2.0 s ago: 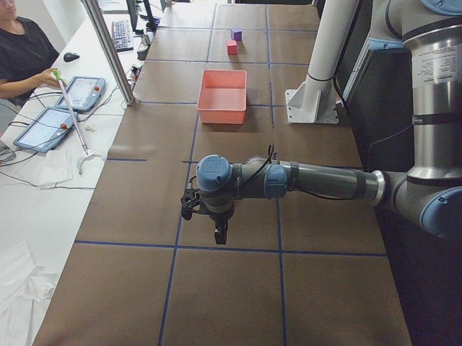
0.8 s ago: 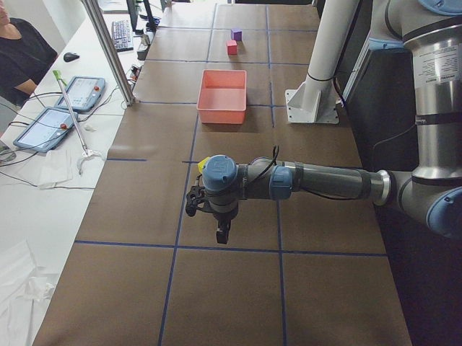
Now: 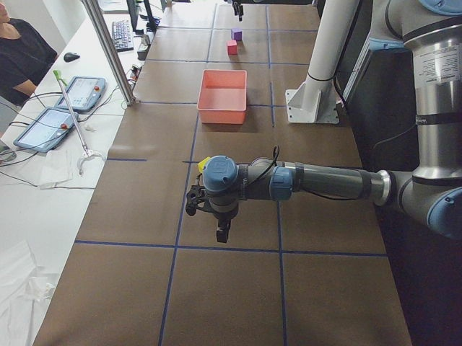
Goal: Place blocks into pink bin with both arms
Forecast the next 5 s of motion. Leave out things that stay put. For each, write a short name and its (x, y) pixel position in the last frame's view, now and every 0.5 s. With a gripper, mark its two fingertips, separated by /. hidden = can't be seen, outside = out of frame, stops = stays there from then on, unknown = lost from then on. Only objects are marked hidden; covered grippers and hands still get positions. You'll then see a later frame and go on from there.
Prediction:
purple block: (236, 35) (236, 35) (236, 35) (236, 35) (235, 38) (233, 43) (231, 48) (233, 80) (229, 90) (223, 89) (223, 89)
robot's left gripper: (225, 237)/(230, 212) (226, 233)/(230, 208) (226, 231)/(231, 206) (226, 231)/(231, 205) (226, 230)/(231, 205) (227, 233)/(233, 207) (226, 232)/(233, 207) (226, 228)/(233, 204) (226, 210)/(227, 188) (223, 194)/(216, 177) (225, 190)/(215, 175)
robot's right gripper: (242, 22)/(238, 17) (242, 29)/(237, 23) (240, 32)/(235, 27) (241, 37)/(236, 31) (239, 38)/(236, 34) (236, 33)/(232, 31) (234, 50)/(231, 48) (238, 75)/(238, 72) (238, 80)/(238, 75) (235, 67)/(236, 63) (234, 61)/(235, 57)

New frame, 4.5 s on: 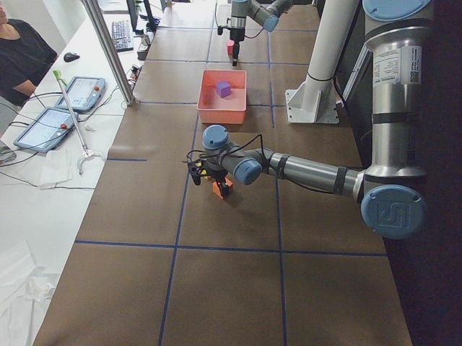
orange block: (222, 187) (222, 188) (222, 188) (221, 182) (220, 164) (219, 146) (223, 132) (227, 118) (232, 105) stops
yellow block: (206, 169) (206, 169) (205, 168) (205, 167) (205, 165) (204, 163) (202, 163) (200, 163) stops
robot's left gripper: (223, 194)/(216, 177) (225, 190)/(215, 175) (227, 191)/(215, 177) (230, 194)/(218, 180) (230, 191)/(222, 181) (226, 151)/(220, 142) (236, 100)/(230, 91) (240, 93)/(233, 81) stops
robot's right gripper: (235, 67)/(236, 63) (234, 61)/(235, 57) (234, 59)/(235, 56) (234, 59)/(236, 55) (234, 58)/(236, 55) (233, 57)/(235, 54) (228, 52)/(231, 49) (223, 42)/(227, 38) (227, 42)/(228, 35) (230, 43)/(229, 35) (231, 46)/(230, 37)

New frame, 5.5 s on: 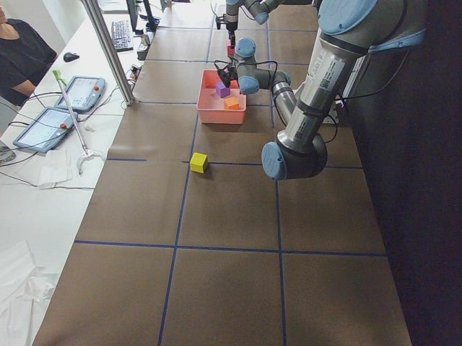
red block: (232, 49) (231, 50) (230, 50) (229, 51) hidden hidden hidden (234, 93) stops
robot's left gripper: (241, 94)/(232, 80) (241, 94)/(232, 80) (241, 92)/(232, 78) (239, 94)/(230, 79) (226, 101)/(216, 86) (211, 121)/(204, 104) (198, 148)/(197, 132) (191, 159)/(198, 146) (198, 162)/(206, 148) (196, 167)/(204, 153) (192, 169)/(200, 155)
robot's right gripper: (234, 50)/(232, 41) (234, 53)/(232, 45) (232, 51)/(231, 46) (231, 57)/(230, 53) (234, 77)/(233, 73) (238, 83)/(237, 77) (237, 70)/(237, 65) (237, 58)/(237, 52) stops

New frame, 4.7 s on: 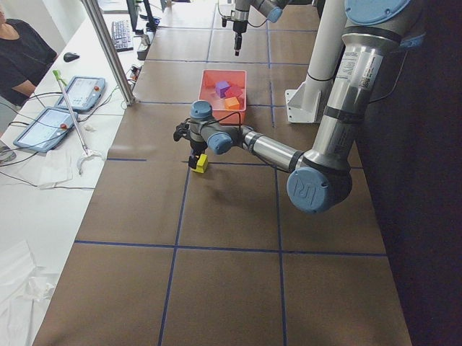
yellow block: (199, 163) (200, 164) (202, 166) (204, 167) (204, 167) (204, 168) (204, 168) (205, 145) (207, 110) (212, 110) (217, 111)
robot's left gripper: (195, 168)/(203, 154) (192, 169)/(200, 154) (193, 167)/(200, 152) (194, 167)/(202, 152) (195, 170)/(206, 157) (197, 172)/(208, 159) (198, 174)/(209, 161) (202, 162)/(209, 153) (210, 116)/(213, 105) (223, 94)/(224, 82) (221, 100)/(222, 83)

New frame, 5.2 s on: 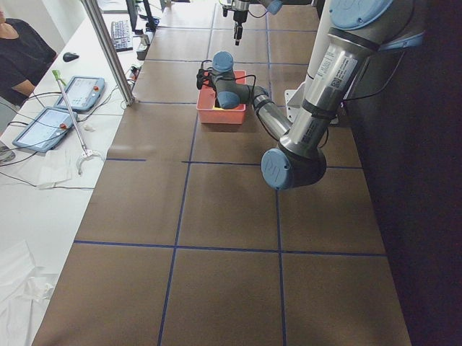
robot's left gripper: (218, 106)/(221, 90) (210, 139)/(215, 123) (201, 181)/(209, 162) (199, 216)/(209, 194) (212, 240)/(221, 216) (226, 242)/(233, 217) (229, 240)/(234, 215) (232, 233)/(237, 208) (236, 231)/(241, 206) (239, 234)/(243, 209) (232, 237)/(237, 211)
robot's right gripper: (238, 46)/(237, 40) (235, 31)/(232, 25) (233, 15)/(229, 9) (236, 4)/outside (242, 1)/outside (245, 1)/outside (247, 2)/outside (248, 2)/outside (248, 2)/outside stops

